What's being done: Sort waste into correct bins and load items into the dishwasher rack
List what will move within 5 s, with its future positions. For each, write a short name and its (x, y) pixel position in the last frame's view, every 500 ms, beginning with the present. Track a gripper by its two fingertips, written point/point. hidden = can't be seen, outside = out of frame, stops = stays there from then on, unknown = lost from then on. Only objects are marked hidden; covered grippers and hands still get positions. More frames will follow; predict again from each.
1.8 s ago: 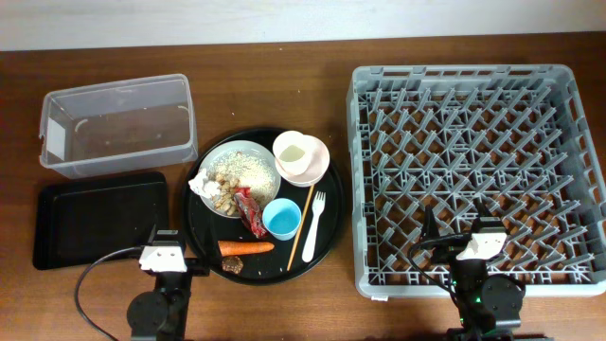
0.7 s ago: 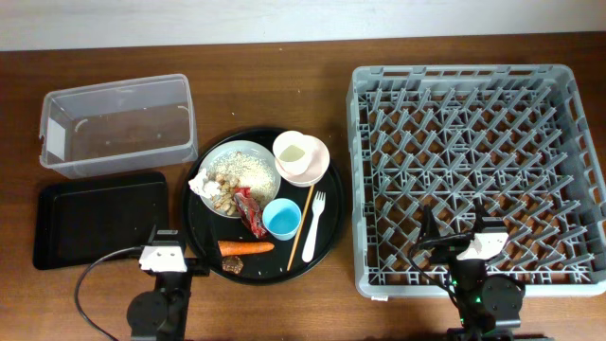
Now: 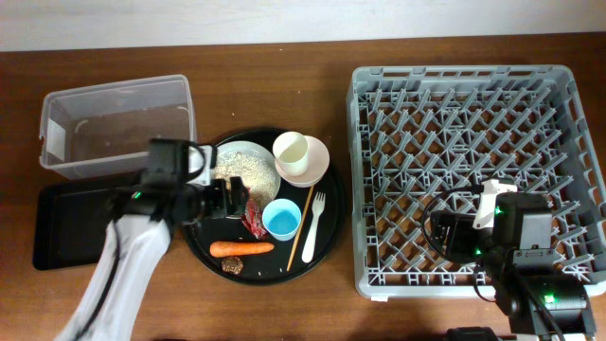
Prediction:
red wrapper: (250, 212) (255, 215) (154, 136) (168, 129) (176, 124) hidden (176, 124) stops
crumpled white tissue: hidden hidden (204, 185) hidden hidden hidden hidden (133, 140) stops
white cup: (292, 152) (292, 152) (292, 152) (292, 152) (292, 152) (292, 152) (292, 152) (296, 147) (324, 153) (366, 172) (377, 170)
robot's left gripper: (200, 198)/(244, 194) (256, 211)/(256, 211) (140, 107)/(150, 103) (198, 190)/(224, 181) (211, 193)/(220, 190) (202, 159)/(202, 159) (151, 123)/(178, 113) (273, 153)/(285, 153) (327, 152)/(327, 152) (364, 180)/(364, 180) (343, 164)/(353, 163)
robot's right gripper: (433, 216)/(483, 222) (433, 216)/(483, 222) (433, 218)/(483, 223) (433, 218)/(483, 224) (433, 219)/(483, 224) (433, 219)/(483, 224) (433, 219)/(483, 224) (433, 220)/(483, 225) (382, 188)/(409, 171) (377, 198)/(381, 168) (379, 182)/(385, 169)

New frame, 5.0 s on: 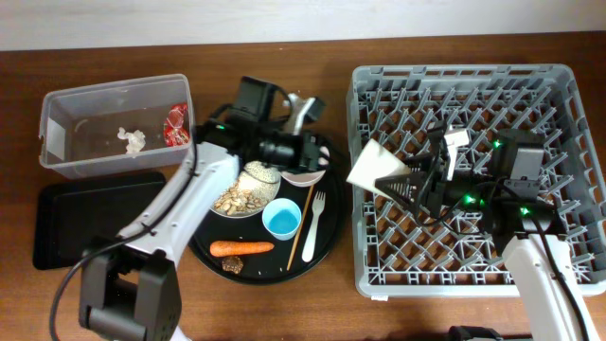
white cup: (377, 170) (510, 220) (550, 235) (546, 233) hidden (546, 233) stops
blue cup: (281, 219) (281, 219) (281, 219) (289, 193) (319, 152) (330, 152) (437, 167) (543, 182) stops
pink bowl: (302, 160) (302, 160) (302, 160) (302, 160) (302, 160) (302, 160) (302, 160) (302, 160) (303, 159) (309, 159) (339, 171)
robot's left gripper: (343, 164)/(353, 163) (231, 178)/(247, 175) (229, 182)/(248, 179) (263, 214)/(264, 214) (307, 146)/(307, 146) (316, 154)/(316, 154) (243, 183)/(267, 176) (221, 189)/(247, 183) (246, 146)/(272, 142) (283, 153)/(283, 153) (318, 160)/(318, 160)
robot's right gripper: (379, 182)/(385, 169) (543, 207)/(570, 228) (528, 203)/(565, 242) (432, 191)/(477, 201) (353, 173)/(372, 148) (331, 177)/(337, 157) (478, 153)/(505, 157) (525, 165)/(566, 195) (421, 169)/(466, 176) (423, 174)/(470, 180) (369, 178)/(395, 179)

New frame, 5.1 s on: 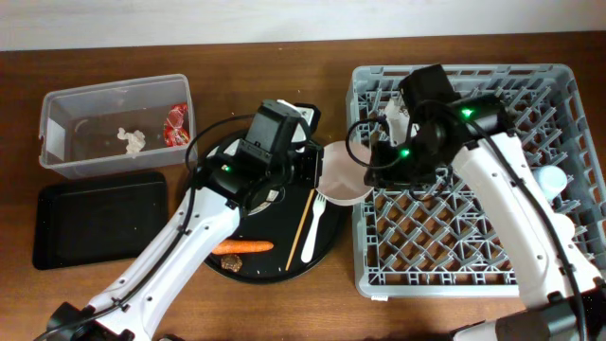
pink bowl: (345, 173) (464, 123) (553, 110) hidden (496, 116) stops
wooden chopstick: (303, 220) (303, 220) (303, 220) (303, 220) (303, 220) (303, 220) (303, 220) (339, 211) (376, 203) (374, 207) (374, 208)
grey plate: (241, 178) (241, 178) (241, 178) (241, 178) (241, 178) (240, 178) (238, 178) (236, 178) (236, 178) (236, 178) (232, 186)
rice and nut shells: hidden (241, 183) (241, 183) (241, 183) (241, 183) (240, 183) (237, 182) (235, 182) (235, 183) (235, 183) (232, 190)
robot's left gripper: (318, 159)/(318, 159) (228, 148)/(245, 147) (228, 149)/(245, 147) (228, 149)/(245, 147) (198, 195)/(227, 190) (163, 205)/(195, 194) stops
robot's right gripper: (365, 182)/(383, 183) (529, 102)/(529, 102) (546, 127)/(546, 127) (482, 141)/(536, 157) (327, 196)/(375, 189) (291, 210)/(320, 213) (295, 220)/(307, 223) (316, 186)/(317, 186) (371, 201)/(385, 200) (298, 201)/(330, 201) (312, 199)/(329, 201)

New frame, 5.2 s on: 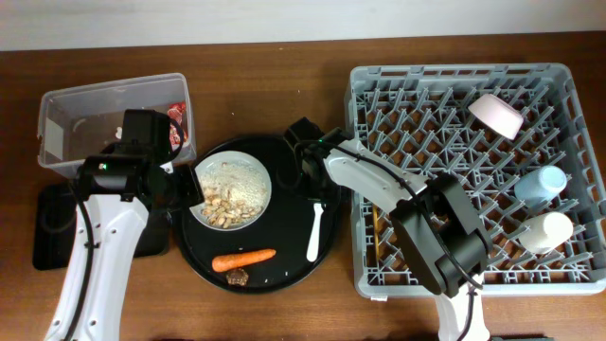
white cup: (546, 233) (546, 233) (546, 233) (546, 233) (546, 233) (546, 233) (546, 233) (533, 241) stops
white plastic fork: (316, 225) (269, 199) (277, 205) (278, 206) (282, 210) (313, 208) (358, 202) stops
robot's left gripper: (163, 205)/(195, 194) (164, 205)/(195, 193) (236, 184)/(273, 186) (276, 195)/(307, 204) (282, 214)/(292, 217) (303, 187)/(306, 188) (376, 191)/(378, 191) (292, 168)/(314, 164) (255, 179)/(276, 173) (273, 188)/(289, 183) (262, 201)/(278, 199)
robot's right gripper: (317, 199)/(324, 200) (383, 161)/(389, 161) (471, 179)/(508, 191) (473, 205)/(508, 218) stops

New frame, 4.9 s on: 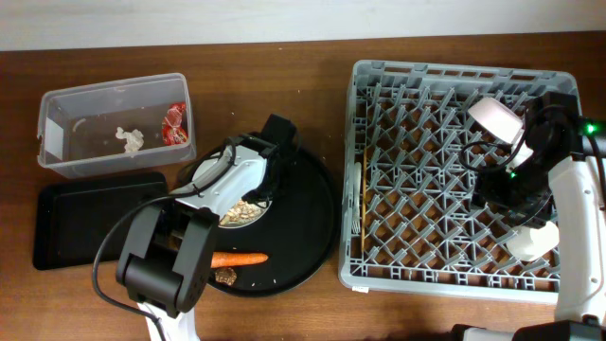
grey plate: (232, 189) (231, 189) (211, 202) (175, 189) (122, 202) (112, 193) (137, 181) (292, 108) (394, 113) (370, 120) (370, 120)
rice and nut shells: (232, 192) (231, 192) (212, 206) (177, 193) (123, 214) (112, 223) (114, 223) (115, 223) (115, 223) (115, 223) (101, 222)
brown food scrap: (225, 276) (225, 276) (238, 283) (238, 283) (238, 283) (238, 283) (238, 283) (238, 283) (238, 283) (238, 283) (227, 275)
round black tray: (258, 217) (258, 217) (246, 218) (246, 218) (246, 218) (246, 218) (246, 218) (246, 218) (246, 218) (246, 218) (233, 210)
rectangular black tray: (101, 220) (101, 220) (94, 222) (94, 222) (94, 222) (94, 222) (94, 222) (94, 222) (94, 222) (94, 222) (80, 222)
robot's left gripper: (261, 197)/(278, 194) (269, 198)/(277, 198) (251, 202)/(251, 202) (228, 180)/(228, 180) (156, 177)/(156, 177) (103, 169)/(103, 169) (99, 167)/(99, 167) (329, 100)/(329, 100) (402, 117)/(402, 117) (232, 157)/(273, 143) (236, 276)/(277, 251)
robot's right gripper: (473, 207)/(508, 220) (473, 207)/(508, 220) (473, 207)/(508, 220) (473, 207)/(508, 220) (473, 207)/(508, 220) (473, 208)/(508, 221) (473, 209)/(508, 222) (487, 218)/(523, 232) stops

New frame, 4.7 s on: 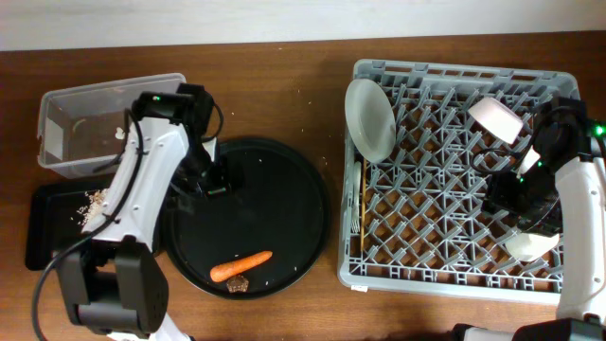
crumpled white tissue: (131, 139) (126, 131) (123, 125) (122, 124) (122, 124) (122, 124) (122, 124) (122, 124) (122, 124) (122, 124) hidden
rice and nut shells: (115, 223) (94, 221) (79, 221) (78, 223) (78, 223) (78, 223) (79, 222) (81, 222) (100, 220) (114, 216) (116, 215)
carrot: (241, 265) (222, 253) (211, 224) (212, 193) (212, 191) (209, 200) (163, 220) (85, 239) (107, 236) (116, 232) (117, 232)
brown food scrap: (238, 283) (222, 271) (241, 256) (277, 249) (273, 253) (276, 249) (281, 244) (281, 244) (290, 244) (297, 245) (238, 220)
round black tray: (246, 218) (226, 206) (219, 201) (230, 204) (232, 204) (230, 204) (228, 206) (228, 206) (237, 204) (245, 204) (247, 203)
rectangular black tray: (94, 222) (73, 222) (58, 223) (57, 224) (57, 224) (57, 224) (57, 223) (58, 223) (78, 218) (95, 215) (96, 215)
clear plastic bin: (116, 125) (111, 117) (108, 111) stops
robot's left gripper: (197, 207)/(244, 195) (250, 281)/(284, 251) (211, 247)/(248, 223) (229, 192)/(273, 195) (210, 208)/(227, 168) (200, 216)/(206, 201) (98, 210)/(103, 199) (58, 254)/(60, 233) (130, 228)/(139, 214) (225, 189)/(253, 182) (290, 244)/(298, 245)

